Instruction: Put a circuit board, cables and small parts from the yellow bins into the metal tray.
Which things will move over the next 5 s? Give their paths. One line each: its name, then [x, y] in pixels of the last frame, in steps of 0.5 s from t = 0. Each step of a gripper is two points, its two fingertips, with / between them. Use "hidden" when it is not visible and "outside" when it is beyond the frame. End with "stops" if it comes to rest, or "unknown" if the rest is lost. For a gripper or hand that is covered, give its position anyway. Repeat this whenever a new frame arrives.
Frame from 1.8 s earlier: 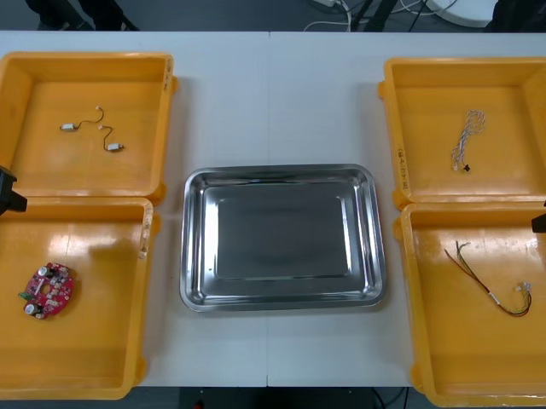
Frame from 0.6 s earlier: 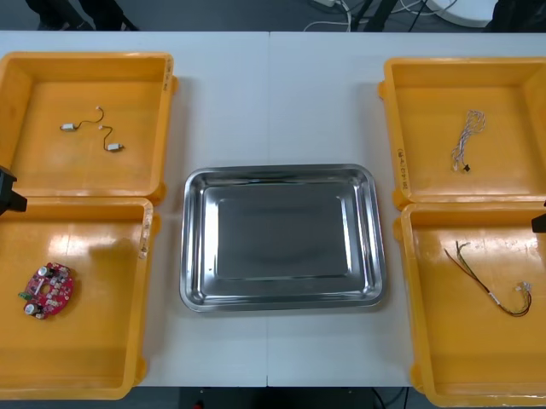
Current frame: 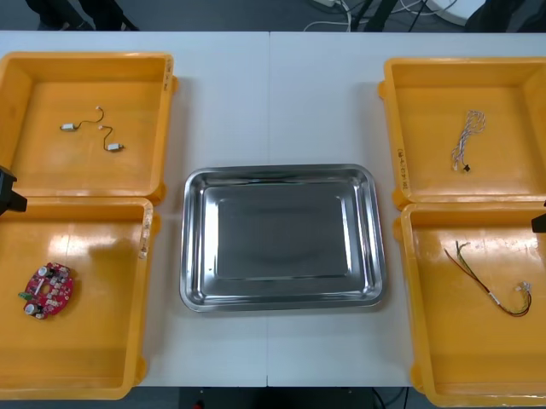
left gripper: [15, 179]/[26, 204] [15, 179]/[26, 204] [15, 179]/[26, 204] [15, 179]/[26, 204] outside outside outside outside outside [20, 264]/[2, 296] [27, 275]/[9, 308]
right gripper: [532, 226]/[544, 204] [532, 226]/[544, 204] [532, 226]/[544, 204] [532, 226]/[544, 204] [531, 230]/[543, 207] [528, 236]/[541, 214] [525, 256]/[527, 236] [521, 284]/[504, 268] [497, 299]/[480, 279] [486, 310]/[469, 287] [495, 312]/[478, 290]

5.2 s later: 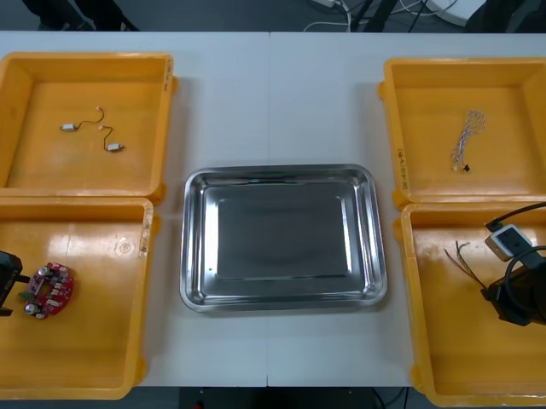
red round circuit board: [48, 291] [48, 291] [48, 291] [47, 287] [36, 273] [18, 252] [64, 221] [134, 233] [190, 244] [217, 269] [231, 273]
multicoloured wire harness: [491, 285] [491, 285] [491, 285] [490, 285] [489, 285] [488, 285] [491, 284] [511, 276] [533, 259] [538, 222] [525, 192]
left gripper: [30, 279]/[11, 313] [35, 279]/[16, 311] [39, 282]/[26, 307] [39, 285]/[31, 300] [27, 271]/[23, 282] [8, 245]/[7, 256] [52, 212]/[47, 224] [131, 215]/[122, 225] [192, 225]/[182, 233] [221, 252]/[211, 258] [234, 255]/[223, 261]
right gripper: [499, 314]/[482, 291] [498, 314]/[483, 297] [491, 309]/[484, 302] [490, 305]/[486, 299] [489, 302]/[486, 296] [488, 301]/[485, 295] [490, 297]/[487, 291] [511, 287]/[508, 281] [534, 271]/[532, 264] [543, 236]/[544, 228] [529, 206]/[531, 199]

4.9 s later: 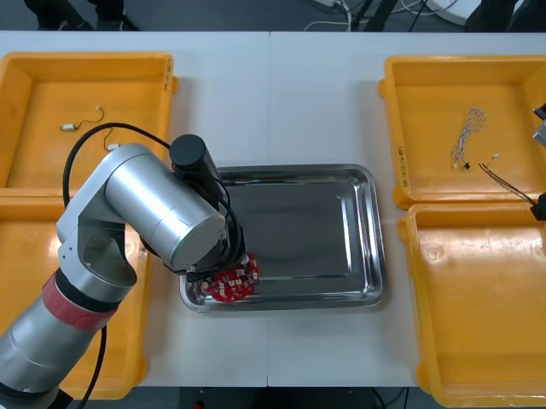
red round circuit board: [230, 274] [236, 270] [239, 266] stops
multicoloured wire harness: [529, 195] [511, 182] [483, 184] [456, 198] [434, 214] [404, 227] [352, 235] [324, 245] [321, 260] [320, 267] [321, 270]
left gripper: [233, 256]/[222, 262] [237, 251]/[226, 257] [241, 247]/[225, 255] [242, 238]/[220, 249] [241, 225]/[214, 241] [232, 206]/[201, 225] [183, 159]/[152, 176] [124, 101]/[92, 116] [107, 96]/[74, 108] [92, 98]/[62, 111] [77, 106]/[48, 120]
right gripper: [532, 210]/[535, 202] [513, 193]/[516, 186] [486, 194]/[489, 187] [460, 209]/[463, 202] [439, 225]/[440, 218] [409, 239]/[410, 232] [354, 247]/[355, 240] [328, 258]/[328, 251] [328, 274]/[328, 267] [328, 282]/[328, 275] [328, 286]/[328, 275]

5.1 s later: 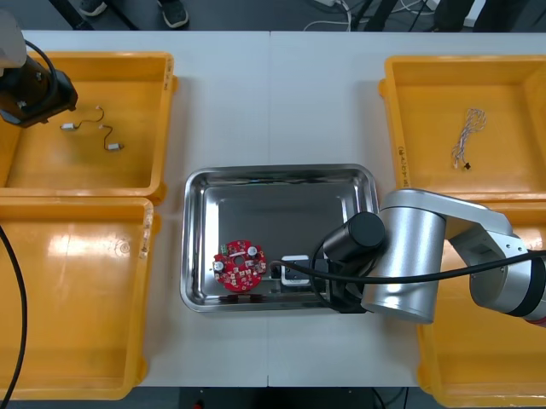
small white part with short wire: [81, 122] [81, 122] [81, 122] [81, 122] [81, 122] [81, 129] [86, 120] [92, 105] [96, 90] [125, 105] [171, 141]
left gripper: [73, 108]/[45, 123] [71, 105]/[47, 123] [69, 101]/[49, 124] [75, 118]/[57, 136] [73, 124]/[62, 135] [70, 126]/[64, 133] [74, 115]/[70, 121] [79, 97]/[74, 104] [83, 79]/[76, 87] [114, 93]/[105, 100] [163, 128]/[153, 133]
right gripper: [328, 287]/[328, 275] [346, 278]/[344, 259] [363, 269]/[359, 243] [409, 197]/[393, 184] [462, 143]/[437, 135] [487, 116]/[460, 115] [499, 119]/[465, 117] [511, 111]/[473, 107] [509, 112]/[474, 106] [503, 117]/[469, 110] [494, 124]/[462, 115]

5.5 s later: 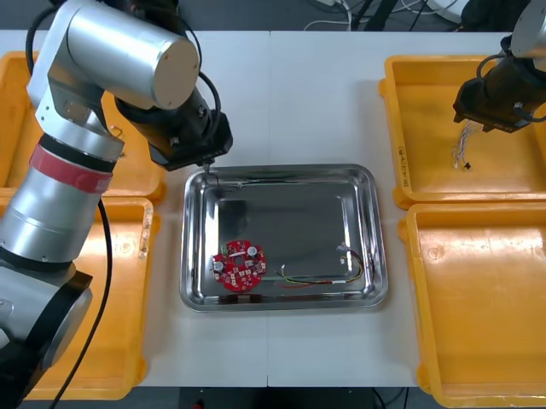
small white part with short wire: [218, 177] [230, 202] [231, 214] [232, 217] [233, 220] stops
blue and white twisted cable: [467, 137] [467, 137] [467, 137] [462, 138] [458, 139] [469, 128] [465, 124] [428, 130] [392, 136] [357, 167] [328, 198]
left gripper: [212, 163]/[201, 166] [224, 189]/[214, 193] [223, 204]/[214, 208] [223, 207]/[215, 211] [224, 209]/[215, 214] [231, 204]/[210, 215] [223, 187]/[194, 202] [188, 159]/[159, 176] [154, 132]/[125, 149] [124, 125]/[94, 139] [118, 136]/[89, 150]
right gripper: [485, 131]/[456, 121] [479, 147]/[452, 136] [468, 150]/[441, 140] [461, 146]/[446, 140] [456, 144]/[450, 141] [471, 133]/[463, 131] [469, 131]/[461, 128] [433, 141]/[426, 138] [397, 152]/[390, 147] [363, 181]/[357, 176] [334, 209]/[331, 202]

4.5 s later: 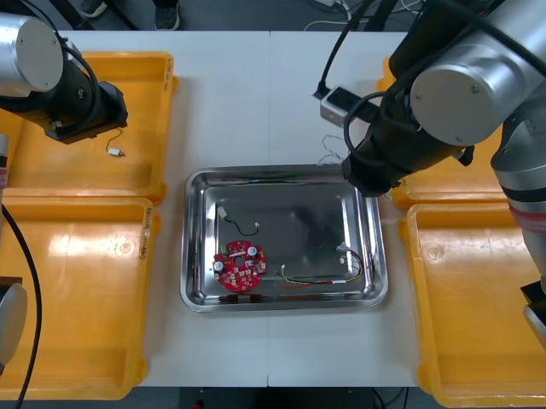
blue and white twisted cable: [357, 167] [328, 198] [320, 199] [316, 197] stops
left gripper: [124, 125]/[94, 139] [118, 136]/[89, 150] [124, 141]/[98, 155] [124, 140]/[100, 158] [122, 142]/[100, 163] [122, 147]/[105, 164] [119, 153]/[113, 160] [122, 136]/[116, 143] [146, 143]/[140, 149] [177, 156]/[169, 161] [207, 169]/[199, 173]
right gripper: [363, 181]/[357, 176] [334, 209]/[331, 202] [324, 209]/[322, 202] [321, 206]/[319, 200] [318, 208]/[319, 195] [319, 217]/[322, 192] [353, 219]/[353, 189] [399, 183]/[378, 168] [435, 177]/[420, 159] [468, 177]/[466, 154] [502, 178]/[513, 148]

